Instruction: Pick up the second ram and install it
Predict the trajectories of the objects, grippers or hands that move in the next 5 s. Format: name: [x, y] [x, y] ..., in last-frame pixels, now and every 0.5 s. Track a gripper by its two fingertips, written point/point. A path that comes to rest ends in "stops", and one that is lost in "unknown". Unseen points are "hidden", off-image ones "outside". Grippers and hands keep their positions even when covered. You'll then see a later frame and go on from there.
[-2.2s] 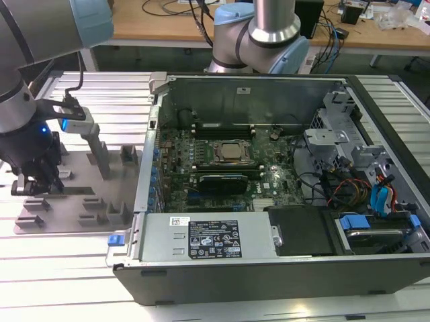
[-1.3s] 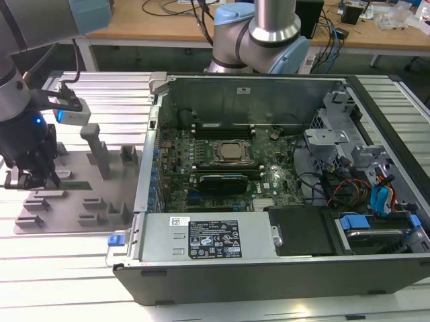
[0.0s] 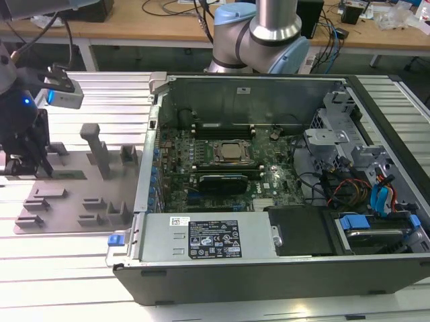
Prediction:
green RAM stick: [45, 175] [43, 172] [39, 168] [35, 162] [29, 154] [23, 146] [18, 138] [12, 130] [7, 123] [3, 117] [23, 115]
black robot gripper: [47, 175]/[48, 171] [45, 172]/[46, 168] [41, 168]/[43, 164] [37, 162]/[38, 158] [31, 154]/[33, 150] [26, 146]/[27, 142] [20, 138]/[22, 134] [14, 130]/[16, 126] [9, 123]/[11, 119] [5, 117]/[7, 113] [24, 115]/[26, 111]

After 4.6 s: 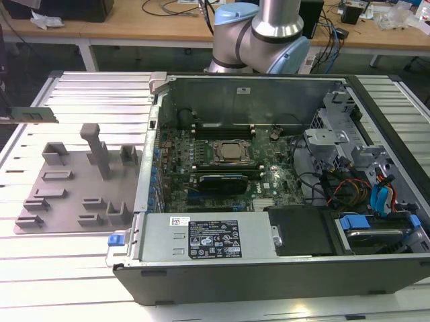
green RAM stick: [2, 115] [28, 115] [51, 115] [72, 115] [93, 115] [114, 115] [134, 115] [155, 115] [167, 115] [182, 115] [200, 115]
black robot gripper: [4, 115]/[6, 111] [29, 115]/[31, 111] [52, 115]/[54, 111] [73, 115]/[75, 111] [94, 115]/[95, 111] [115, 115]/[116, 111] [136, 115]/[137, 111] [157, 115]/[157, 111] [170, 115]/[170, 111] [185, 115]/[185, 111] [204, 115]/[204, 111]

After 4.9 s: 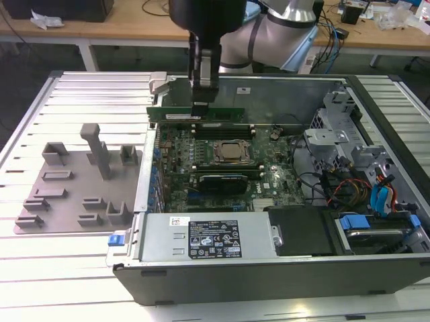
green RAM stick: [196, 115] [219, 115] [236, 115] [254, 116] [255, 117] [257, 118] [256, 119] [255, 121] [254, 123] [253, 122] [251, 119]
black robot gripper: [199, 115]/[199, 111] [223, 115]/[222, 111] [241, 115]/[240, 111] [259, 116]/[258, 112] [261, 117]/[260, 113] [262, 118]/[261, 114] [262, 119]/[260, 115] [260, 121]/[259, 117] [259, 123]/[258, 119] [257, 122]/[256, 118] [255, 119]/[255, 115]

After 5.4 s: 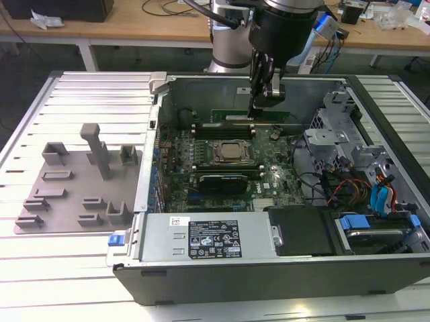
green RAM stick: [250, 116] [250, 116] [250, 117] [250, 119] [248, 124] [247, 129] [246, 135] [246, 140] [245, 145] [245, 151] [243, 154]
black robot gripper: [254, 116]/[253, 113] [254, 116]/[253, 113] [254, 117]/[253, 113] [254, 119]/[253, 115] [253, 124]/[252, 121] [252, 129]/[251, 126] [251, 135]/[250, 131] [250, 140]/[250, 137] [250, 145]/[249, 142] [249, 151]/[248, 147] [247, 154]/[247, 150]

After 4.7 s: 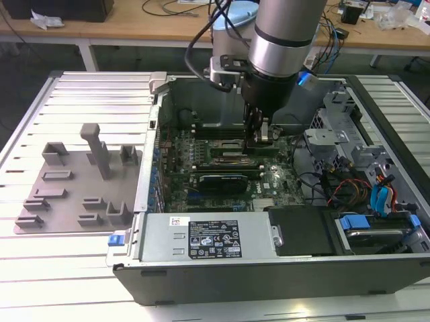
green RAM stick: [245, 153] [243, 154] [236, 157] [228, 159] [230, 161] [230, 161] stops
black robot gripper: [249, 153]/[248, 150] [247, 154]/[246, 151] [240, 156]/[239, 153] [232, 159]/[232, 155] [234, 160]/[234, 157] stops

